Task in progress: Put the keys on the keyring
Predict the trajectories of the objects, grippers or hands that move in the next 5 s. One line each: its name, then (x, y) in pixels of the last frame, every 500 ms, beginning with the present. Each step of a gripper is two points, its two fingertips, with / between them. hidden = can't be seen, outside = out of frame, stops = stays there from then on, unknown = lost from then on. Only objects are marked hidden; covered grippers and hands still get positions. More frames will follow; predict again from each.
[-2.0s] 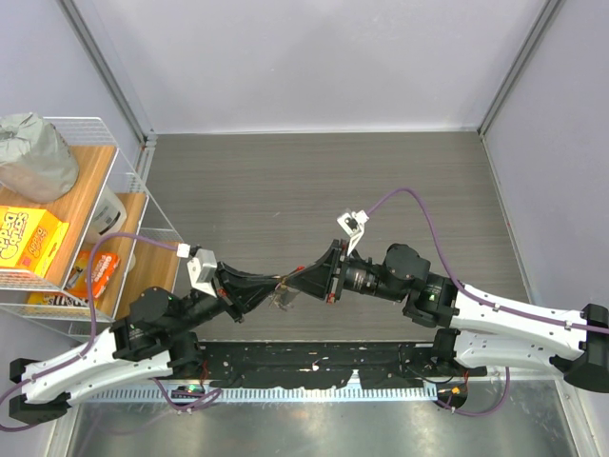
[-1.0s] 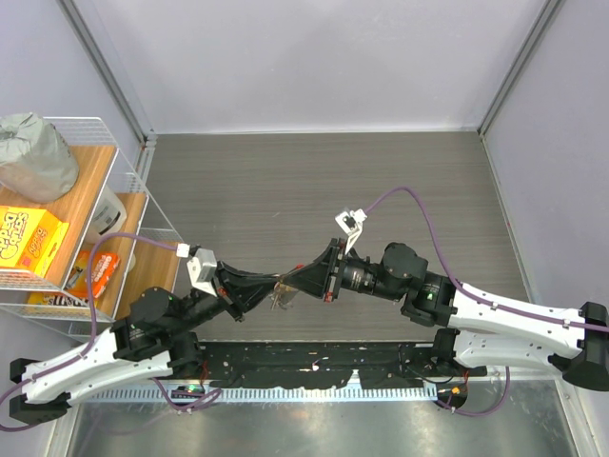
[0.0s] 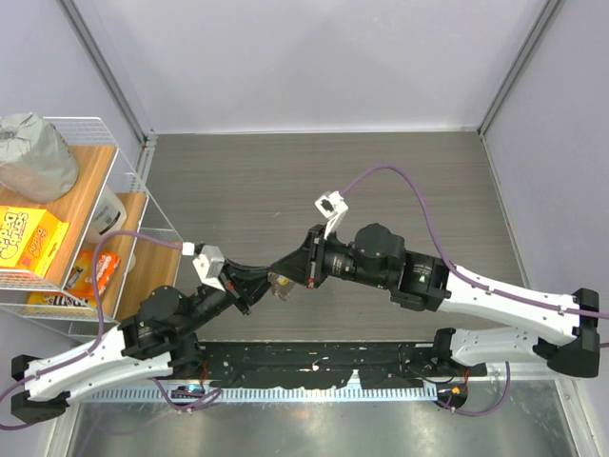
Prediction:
metal keyring holder with red handle: (285, 283) (286, 281) hidden hidden hidden hidden hidden hidden hidden (309, 259) (312, 267)
key with yellow tag: (281, 281) (276, 280) hidden hidden hidden hidden hidden hidden hidden hidden (294, 277)
robot's left gripper: (283, 270)/(283, 270) (287, 271)/(287, 271) (290, 279)/(290, 279) (289, 279)/(289, 279) (290, 275)/(290, 275) (284, 265)/(284, 265) (281, 266)/(281, 266) (287, 265)/(287, 265) (296, 263)/(296, 263) stops
robot's right gripper: (272, 268)/(272, 268) (268, 276)/(269, 275) (262, 306)/(273, 288) (273, 310)/(283, 289) (264, 308)/(276, 286) (247, 295)/(263, 271) (243, 310)/(267, 269) (246, 311)/(270, 270) (256, 312)/(280, 270) (257, 311)/(281, 268) (311, 281)/(339, 241)

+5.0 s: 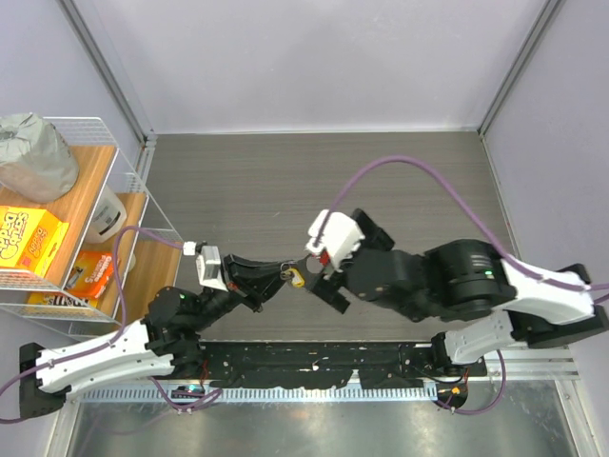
metal keyring holder with red handle: (312, 268) (310, 291) (306, 311) hidden hidden hidden (282, 314) (298, 306) (301, 316) (317, 314) (309, 310)
key with yellow tag: (294, 277) (284, 296) (285, 311) hidden hidden hidden (292, 318) (297, 306) (296, 307) (300, 303) (302, 303)
robot's left gripper: (295, 264)/(295, 264) (291, 286)/(291, 286) (292, 299)/(292, 299) (291, 305)/(291, 305) (288, 306)/(288, 306) (288, 306)/(288, 306) (278, 301)/(275, 322) (284, 291)/(281, 320) (295, 288)/(295, 314) (303, 296)/(303, 306) (304, 299)/(304, 308)
robot's right gripper: (319, 279)/(347, 239) (330, 306)/(339, 268) (305, 309)/(307, 280) (289, 310)/(288, 291) (284, 308)/(284, 299) (283, 306)/(283, 304) (300, 298)/(300, 297) (303, 300)/(303, 299) (307, 299)/(307, 298) stops

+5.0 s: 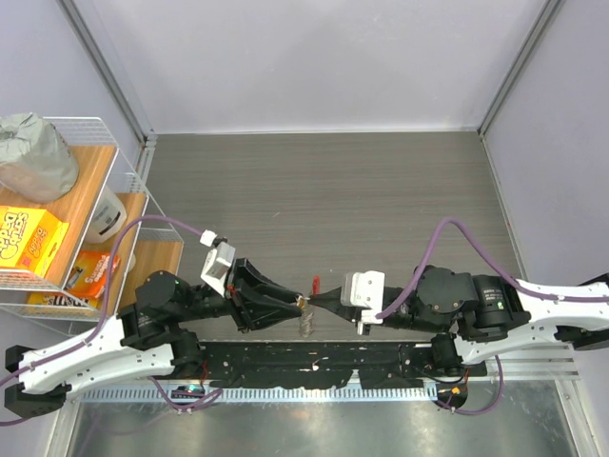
metal keyring holder with red handle: (308, 309) (306, 303) (311, 322) (307, 320) (320, 300) (328, 283) (330, 264) (309, 265) stops
key with yellow tag: (302, 303) (297, 305) (293, 319) (288, 325) (310, 299) (319, 279) (326, 255) (297, 245) (290, 239) (295, 232) (295, 232)
robot's left gripper: (304, 299)/(304, 308) (300, 300)/(300, 309) (298, 311)/(296, 321) (297, 318)/(294, 328) (282, 297)/(281, 317) (273, 281)/(278, 296) (273, 280)/(278, 296) (270, 283)/(276, 298) (270, 284)/(276, 299) (272, 278)/(284, 300) (275, 265)/(292, 294)
robot's right gripper: (309, 299)/(309, 298) (306, 301)/(306, 300) (295, 321)/(295, 320) (291, 327)/(291, 326) (313, 291)/(313, 290) (319, 267)/(320, 266) (332, 246)/(333, 246) (304, 230)/(304, 230) (295, 236)/(313, 229) (305, 211)/(335, 199) (356, 198)/(391, 190)

